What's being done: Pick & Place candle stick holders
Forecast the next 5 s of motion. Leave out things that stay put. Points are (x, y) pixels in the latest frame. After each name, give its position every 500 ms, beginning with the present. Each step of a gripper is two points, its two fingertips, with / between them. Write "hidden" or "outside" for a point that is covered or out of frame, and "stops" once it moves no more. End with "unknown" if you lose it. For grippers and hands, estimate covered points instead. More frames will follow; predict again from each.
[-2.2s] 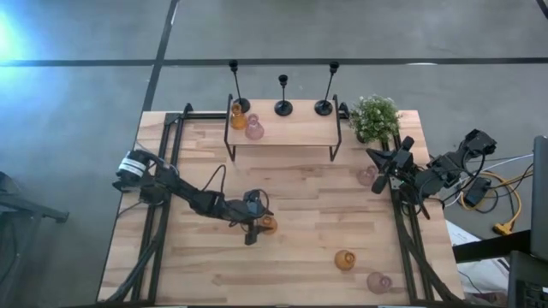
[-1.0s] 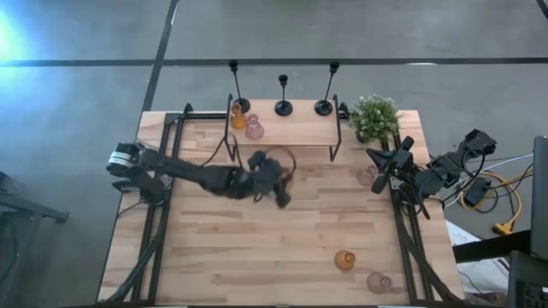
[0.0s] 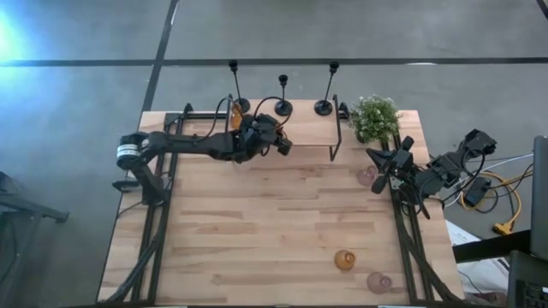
robot's left gripper: (275, 122)/(281, 126) (273, 121)/(279, 125) (273, 121)/(279, 125) (271, 120)/(281, 126) (270, 118)/(282, 126) (273, 114)/(285, 122) (280, 100)/(293, 110) (304, 151)/(304, 153) (298, 149)/(298, 149) (290, 133)/(290, 133) (283, 130)/(283, 130)

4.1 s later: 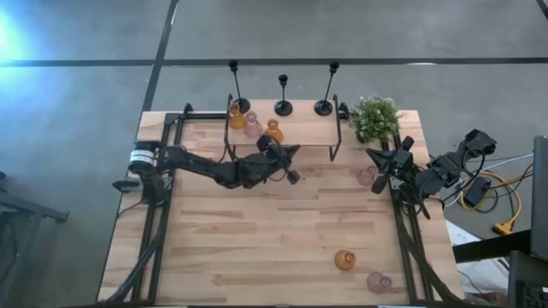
robot's left gripper: (298, 146)/(298, 146) (287, 133)/(287, 133) (282, 129)/(282, 129) (279, 125)/(279, 125) (280, 125)/(280, 125) (296, 136)/(296, 136) (297, 168)/(297, 168) (266, 181)/(266, 181) (242, 189)/(242, 189) stops
robot's right gripper: (366, 151)/(367, 151) (366, 151)/(366, 151) (366, 151)/(366, 151) (366, 151)/(366, 151) (366, 151)/(366, 151) (366, 151)/(366, 151) (366, 151)/(366, 150) (370, 144)/(370, 144) (362, 139)/(362, 139) (366, 183)/(366, 183) (366, 195)/(366, 195)

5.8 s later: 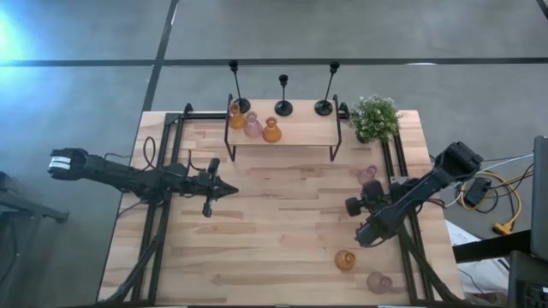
pink glass candle holder: (366, 175) (366, 175) (366, 175) (366, 174) (366, 172) (366, 169) (366, 166) (367, 161) (369, 155) stops
robot's right gripper: (365, 187)/(365, 187) (363, 184)/(363, 183) (359, 185)/(368, 182) (357, 185)/(372, 180) (359, 176)/(374, 173) (357, 173)/(372, 172) (357, 170)/(372, 168) (360, 165)/(368, 164) (365, 167)/(365, 167) (365, 171)/(365, 171) (359, 163)/(371, 162)

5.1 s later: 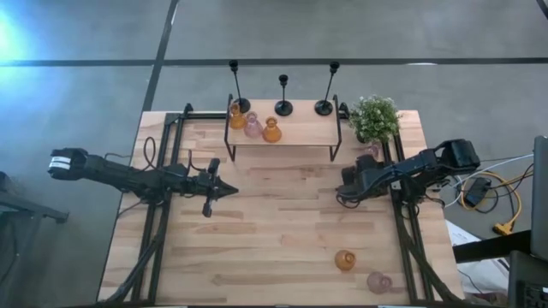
robot's right gripper: (359, 163)/(373, 161) (366, 157)/(383, 158) (362, 151)/(379, 152) (364, 148)/(378, 149) (371, 147)/(376, 148) (371, 148)/(373, 148) (360, 158)/(371, 157) (359, 157)/(372, 149) (369, 154)/(373, 143) stops

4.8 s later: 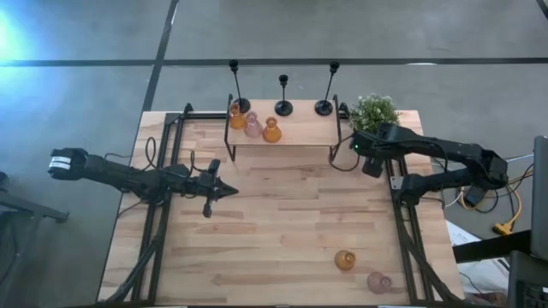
pink glass candle holder: hidden hidden hidden hidden hidden hidden hidden (356, 167) (350, 177) (329, 167) hidden
robot's right gripper: (372, 155)/(376, 144) (372, 156)/(375, 145) (373, 155)/(377, 145) (372, 156)/(375, 148) (369, 165)/(371, 157) (366, 173)/(367, 167) (364, 176)/(365, 172) (363, 174)/(363, 173) (361, 175)/(361, 175) (335, 169)/(335, 168) (308, 134)/(308, 134)

